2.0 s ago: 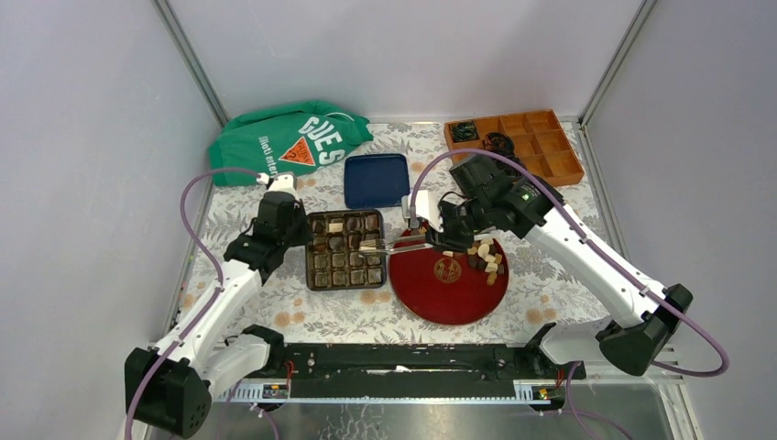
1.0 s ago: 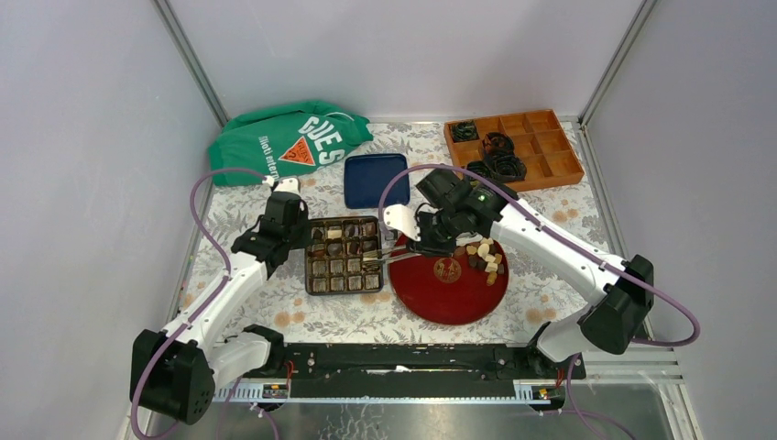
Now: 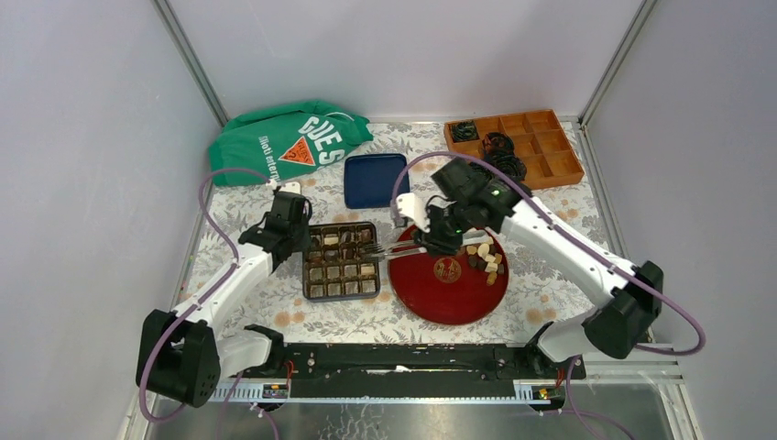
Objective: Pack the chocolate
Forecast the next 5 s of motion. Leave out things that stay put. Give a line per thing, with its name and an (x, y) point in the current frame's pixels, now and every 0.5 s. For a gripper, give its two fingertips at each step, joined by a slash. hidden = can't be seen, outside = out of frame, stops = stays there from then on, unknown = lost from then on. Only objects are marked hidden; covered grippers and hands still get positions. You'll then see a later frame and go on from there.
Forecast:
metal tongs: (421, 246) (465, 236) (469, 237) (471, 237) (478, 240) (492, 241) (499, 244) (497, 249) (495, 249) stops
robot's left gripper: (303, 239)/(303, 239) (303, 244)/(303, 244) (304, 245)/(304, 245) (304, 246)/(305, 246) (299, 243)/(308, 241) (283, 223)/(316, 220) (283, 218)/(317, 217) stops
robot's right gripper: (429, 254)/(429, 242) (468, 248)/(471, 238) (473, 249)/(477, 239) (474, 250)/(478, 240) (479, 251)/(483, 242) (495, 252)/(500, 243) (502, 257)/(507, 247) (501, 261)/(506, 250) (498, 258)/(503, 248) stops

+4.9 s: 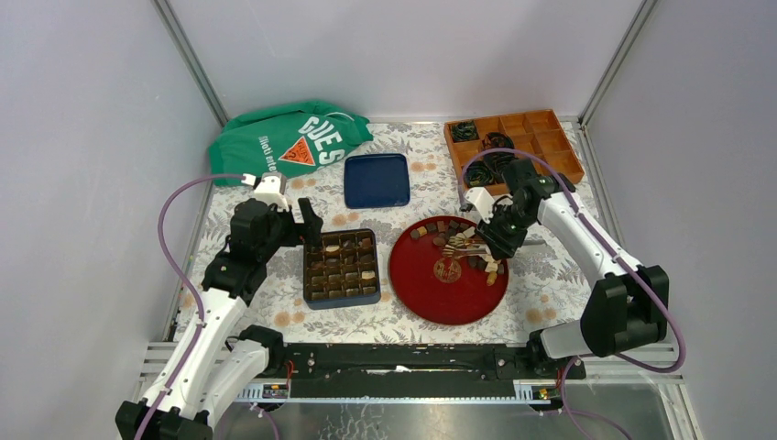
metal tongs: (490, 247) (489, 245) (484, 245) (473, 247) (462, 247) (439, 243) (419, 246) (400, 249) (393, 253) (390, 255) (403, 251)
white chocolate piece: (448, 250) (447, 248) (434, 243) (419, 243) (408, 245) (384, 248) (365, 256) (350, 263) (348, 267) stops
robot's left gripper: (288, 219)/(320, 219) (288, 219)/(321, 219) (292, 227)/(317, 223) (299, 240)/(307, 238) (306, 241)/(306, 241) (299, 220)/(299, 220) (300, 227)/(300, 227) (300, 232)/(300, 232) (301, 235)/(301, 235) stops
robot's right gripper: (495, 258)/(500, 246) (495, 253)/(498, 246) (488, 254)/(492, 246) (477, 256)/(480, 248) (471, 257)/(473, 249) (438, 242)/(438, 232) (415, 252)/(414, 242) (407, 256)/(406, 246) stops

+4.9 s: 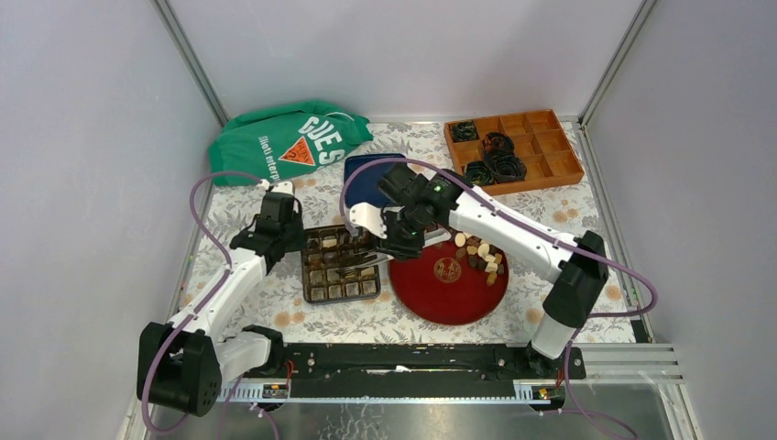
metal tongs: (392, 252) (444, 247) (481, 248) (486, 255) (485, 255) (484, 254) (483, 250) (483, 247) (472, 251) (430, 254) (389, 254)
round brown chocolate piece: hidden hidden (438, 242) (438, 242) (438, 242) (438, 242) (438, 241) (435, 239) (418, 243) (374, 260) (337, 268)
robot's left gripper: (301, 238)/(301, 238) (303, 241)/(303, 241) (301, 243)/(311, 241) (279, 217)/(312, 212) (279, 215)/(312, 212) (281, 215)/(313, 212) (282, 216)/(314, 213) (286, 217)/(317, 215) (291, 228)/(321, 224) (290, 231)/(318, 227) (282, 223)/(310, 218)
robot's right gripper: (399, 259)/(399, 247) (454, 239)/(457, 227) (487, 264)/(492, 253) (489, 263)/(495, 253) (488, 261)/(494, 252) (486, 264)/(493, 254) (483, 260)/(489, 251) (485, 255)/(490, 247) (479, 263)/(483, 254) (433, 263)/(432, 252) (393, 264)/(391, 253)

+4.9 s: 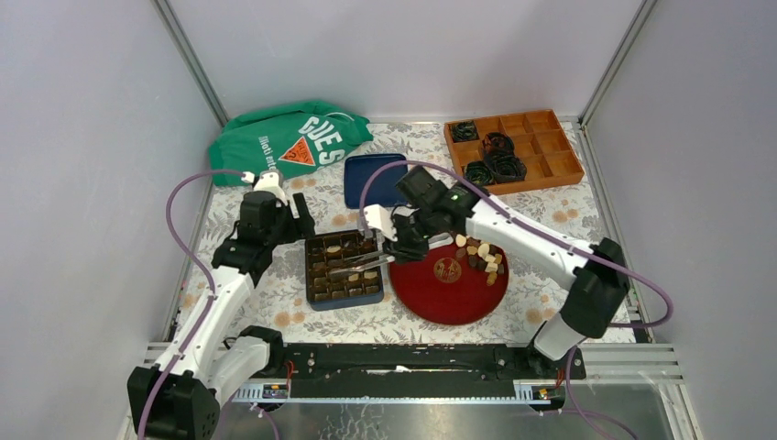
metal tongs: (390, 254) (386, 255) (382, 255) (413, 245) (460, 245) (500, 256) (508, 253) (502, 245) (496, 240) (491, 238) (488, 241)
robot's right gripper: (397, 261)/(396, 251) (389, 264)/(388, 254) (387, 266)/(386, 252) (397, 267)/(396, 254) (472, 251)/(476, 240) (504, 271)/(511, 261) (506, 264)/(513, 255) (500, 254)/(509, 244) (495, 251)/(504, 241) (493, 251)/(501, 242) (490, 255)/(497, 245)

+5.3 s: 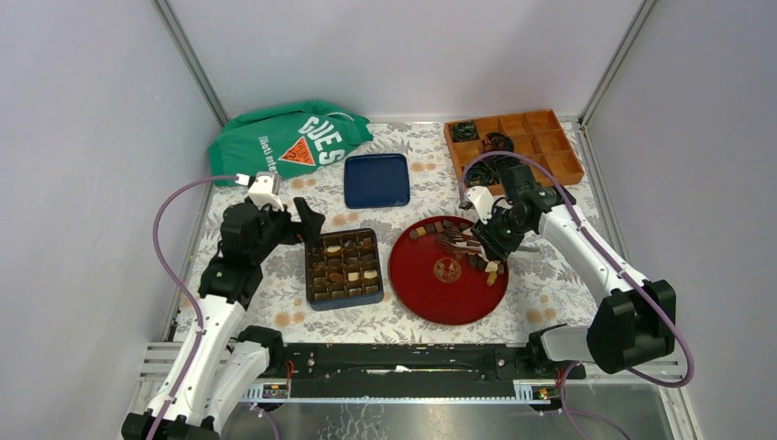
chocolate box with compartments: (344, 269) (344, 269) (344, 269) (344, 269) (343, 268) (343, 267) (343, 257) (338, 244) (344, 249) (349, 257) (351, 258)
metal tongs: (487, 244) (486, 246) (486, 247) (487, 252) (481, 255) (476, 254) (468, 245) (459, 239) (413, 254) (382, 258) (375, 257)
white chocolate piece: (369, 275) (369, 275) (369, 275) (369, 275) (369, 274) (368, 273) (370, 265) (367, 249) (372, 253) (376, 258) (378, 260)
white chocolate piece: (353, 276) (353, 276) (353, 276) (353, 276) (353, 276) (352, 274) (352, 267) (349, 252) (354, 255) (359, 263) (361, 264)
round brown chocolate piece: (335, 277) (335, 277) (335, 277) (335, 277) (335, 277) (334, 276) (334, 267) (330, 254) (336, 259) (342, 268) (344, 269)
brown chocolate piece: (446, 237) (446, 237) (444, 237) (442, 239) (433, 241) (425, 243) (412, 239) (396, 234) (351, 266) (327, 269) (323, 262)
robot's left gripper: (292, 213)/(323, 214) (292, 213)/(323, 215) (292, 213)/(323, 215) (292, 223)/(307, 220) (295, 238)/(308, 234) (304, 246)/(307, 245) (303, 232)/(303, 232) (295, 218)/(295, 218) (301, 224)/(301, 224) (308, 236)/(308, 236) (309, 237)/(309, 237)
robot's right gripper: (489, 258)/(496, 247) (490, 259)/(497, 249) (491, 260)/(497, 251) (492, 262)/(498, 253) (483, 265)/(488, 256) (480, 266)/(484, 257) (472, 257)/(476, 247) (466, 251)/(467, 240) (420, 261)/(418, 249) (384, 263)/(382, 251) (381, 263)/(380, 251)

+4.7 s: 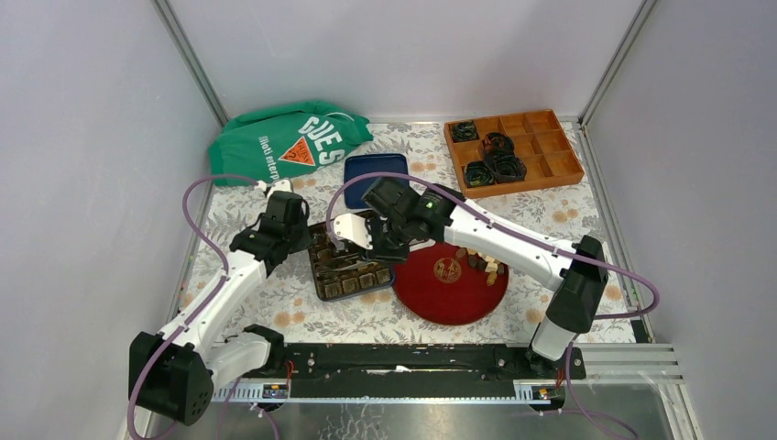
chocolate box with compartments: (351, 258) (351, 259) (340, 246) (329, 235) (329, 237) (341, 253) (347, 263) stops
metal tongs: (374, 256) (375, 258) (423, 241) (466, 227) (478, 224) (479, 227) (483, 232) (489, 237) (493, 243) (487, 243) (480, 242)
white chocolate piece: (378, 259) (378, 260) (369, 249) (360, 240) (360, 244) (369, 257) (374, 265) stops
white chocolate piece: (361, 264) (361, 265) (351, 253) (341, 242) (341, 245) (351, 260) (357, 269) stops
round brown chocolate piece: (344, 269) (344, 270) (333, 257) (323, 246) (322, 248) (333, 263) (340, 272) stops
brown chocolate piece: (323, 265) (323, 260) (312, 246) (302, 233) (301, 234) (314, 250) (321, 261) stops
robot's left gripper: (309, 236)/(309, 236) (309, 237)/(309, 237) (303, 234)/(303, 234) (282, 209)/(282, 209) (283, 210)/(283, 210) (303, 245)/(303, 245) (305, 241)/(309, 240) (288, 206)/(319, 205) (289, 212)/(321, 213) stops
robot's right gripper: (382, 262)/(380, 251) (380, 264)/(379, 248) (395, 268)/(393, 256) (471, 239)/(474, 231) (480, 234)/(483, 227) (479, 239)/(482, 232) (482, 243)/(485, 236) (497, 247)/(501, 240) (491, 255)/(496, 247) (487, 255)/(493, 248) (483, 254)/(489, 246)

